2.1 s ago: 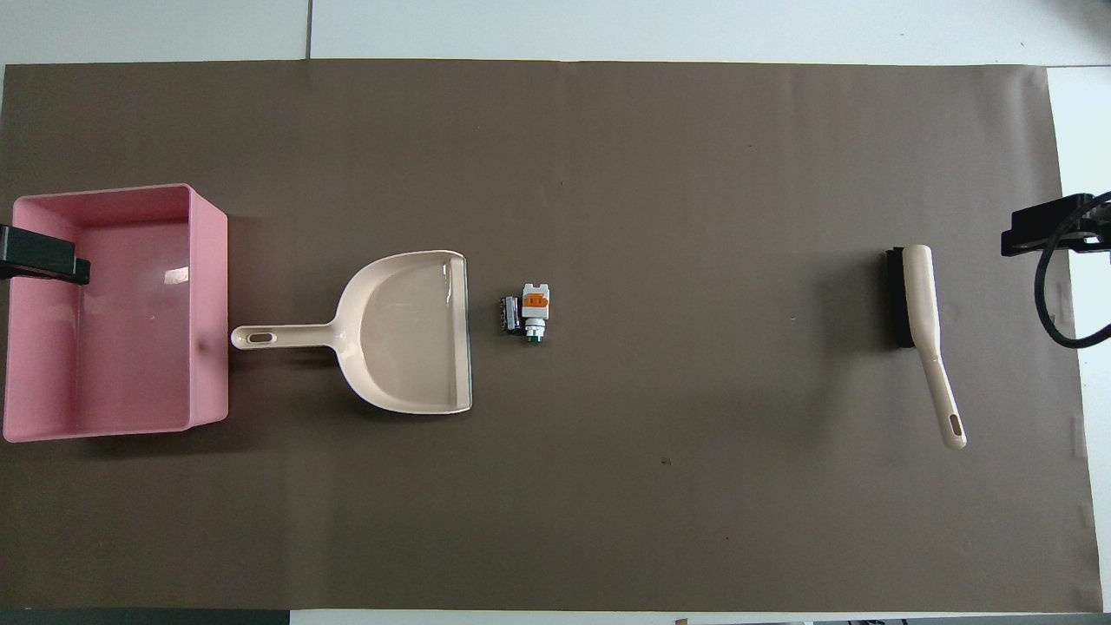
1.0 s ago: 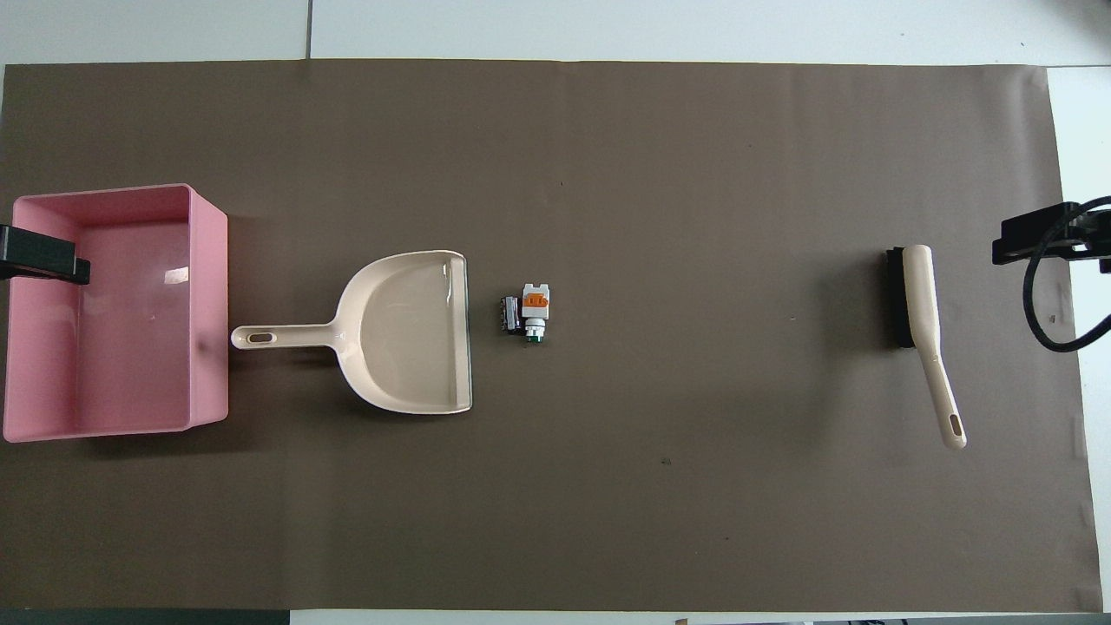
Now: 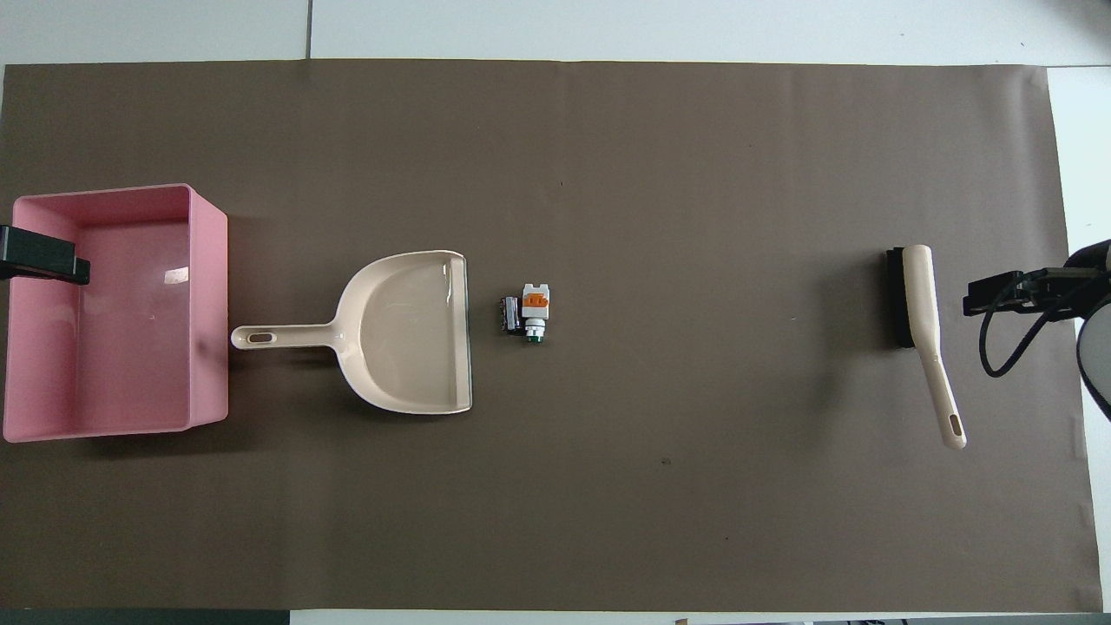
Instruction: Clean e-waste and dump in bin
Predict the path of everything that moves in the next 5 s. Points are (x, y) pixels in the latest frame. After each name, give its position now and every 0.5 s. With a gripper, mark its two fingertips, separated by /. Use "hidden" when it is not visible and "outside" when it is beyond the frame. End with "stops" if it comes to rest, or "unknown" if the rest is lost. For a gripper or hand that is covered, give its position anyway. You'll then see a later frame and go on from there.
beige hand brush: (924, 333) (924, 333) (924, 333) (924, 333) (924, 333) (926, 333) (908, 306) (836, 284) (745, 275) (649, 292) (574, 328)
robot's left gripper: (70, 270)/outside (72, 267)/outside (166, 273)/(90, 229) (261, 332)/(235, 265) (316, 364)/(300, 301) (322, 366)/(307, 307) (324, 362)/(312, 305) (323, 345)/(318, 320) (319, 341)/(315, 319) (310, 337)/(308, 314) (327, 335)/(327, 313)
robot's right gripper: (1048, 310)/(968, 305) (976, 363)/(910, 359) (978, 378)/(914, 375) (971, 376)/(910, 372) (962, 377)/(913, 375) (943, 378)/(923, 378) (936, 355)/(918, 355) (836, 325)/(817, 326) (748, 312)/(729, 311) (654, 329)/(637, 329) (591, 367)/(574, 369)

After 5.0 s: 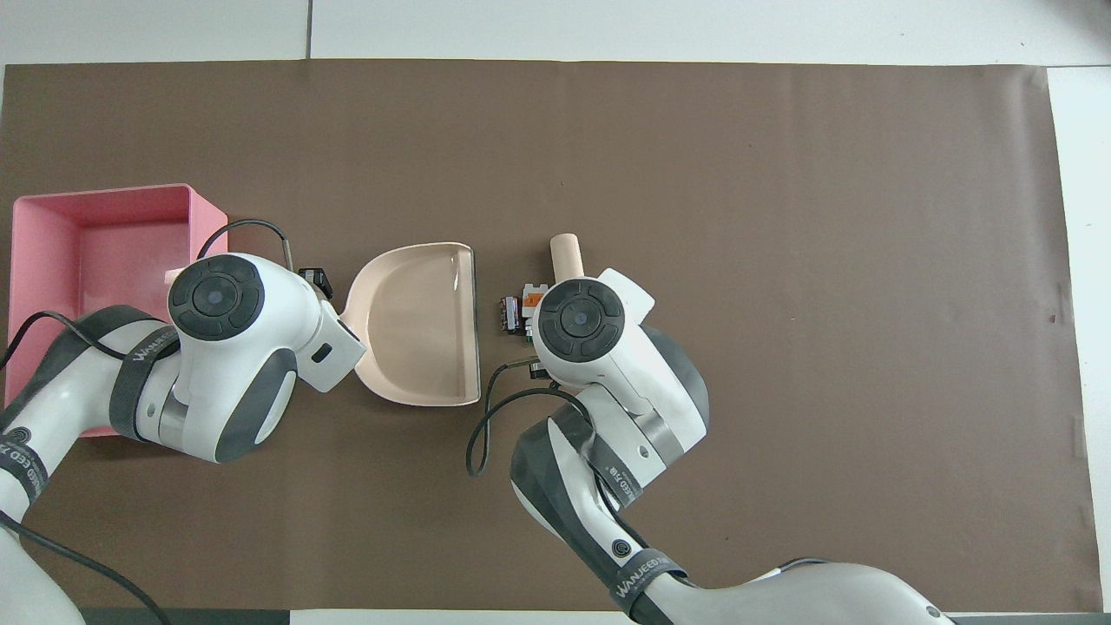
beige dustpan: (392, 326) (403, 330) (401, 331) (400, 331) (396, 327) (296, 307) (119, 300) (32, 303) (11, 305) (2, 316) (0, 338)
beige hand brush: (575, 328) (526, 360) (489, 367) (496, 358) (663, 301) (878, 277) (915, 304) (915, 320) (911, 324) stops
black cylindrical capacitor: (510, 314) (475, 318) (415, 323) (395, 325) (379, 325) (280, 304) (108, 301) (11, 306) (30, 309) (125, 379) (165, 411)
white push-button switch with orange and green parts: (536, 311) (498, 330) (447, 340) (430, 341) (427, 337) (330, 317) (157, 310) (55, 315) (63, 320) (141, 321) (175, 321)
robot's left gripper: (327, 335)/(327, 313) (338, 339)/(339, 316) (338, 341)/(338, 318) (335, 340)/(335, 318) (332, 339)/(331, 316) (220, 319)/(221, 293) (24, 323)/(21, 296) outside outside outside outside
robot's right gripper: (592, 366)/(575, 369) (549, 402)/(532, 406) (497, 418)/(480, 422) (497, 410)/(479, 414) (656, 369)/(635, 371) (903, 325)/(882, 326) (938, 354)/(920, 354) (935, 365)/(917, 366) (930, 370)/(912, 370) (924, 370)/(907, 371) (938, 369)/(895, 371)

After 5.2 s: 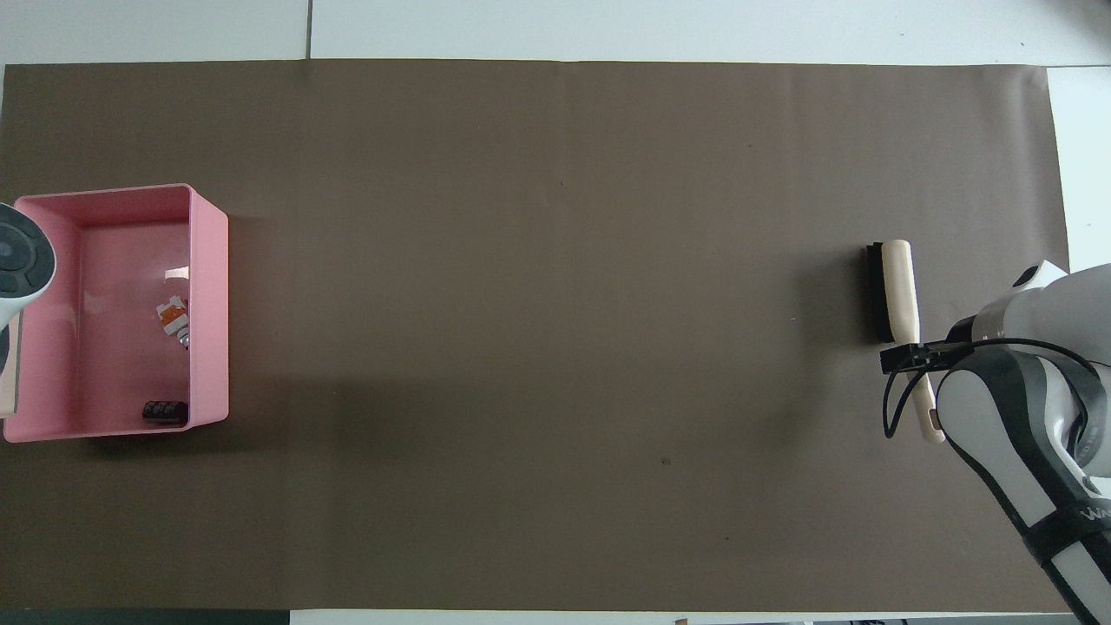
beige dustpan: (0, 347) hidden hidden (35, 326) (132, 320) (273, 326) (366, 339) (406, 340) stops
robot's left gripper: outside outside outside outside (6, 330)/(7, 300) (187, 331)/(188, 305) (290, 339)/(293, 315) (334, 341)/(336, 319) (337, 343)/(339, 320) (330, 366)/(326, 314) (275, 382)/(222, 332)
robot's right gripper: (950, 360)/(888, 364) (953, 297)/(879, 299) (1065, 273)/(970, 268) outside/(1046, 288) outside/(1028, 295) outside/(1026, 292) outside/(1025, 276) stops

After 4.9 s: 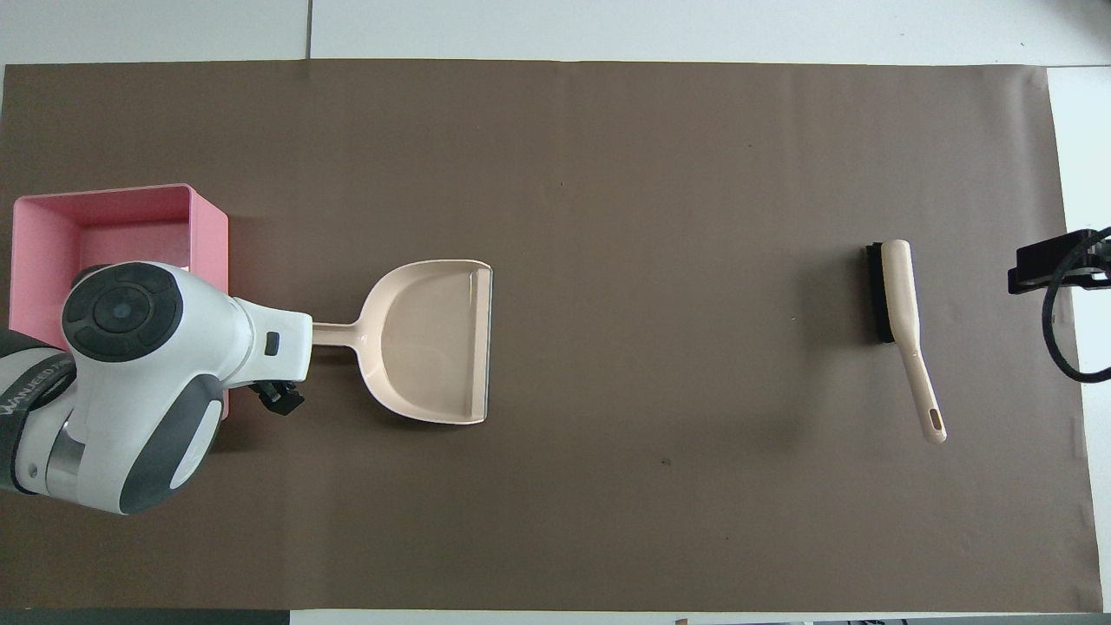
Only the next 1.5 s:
robot's left gripper: (282, 384)/(234, 331) (200, 364)/(130, 334) (129, 310)/(43, 313) (76, 272)/outside

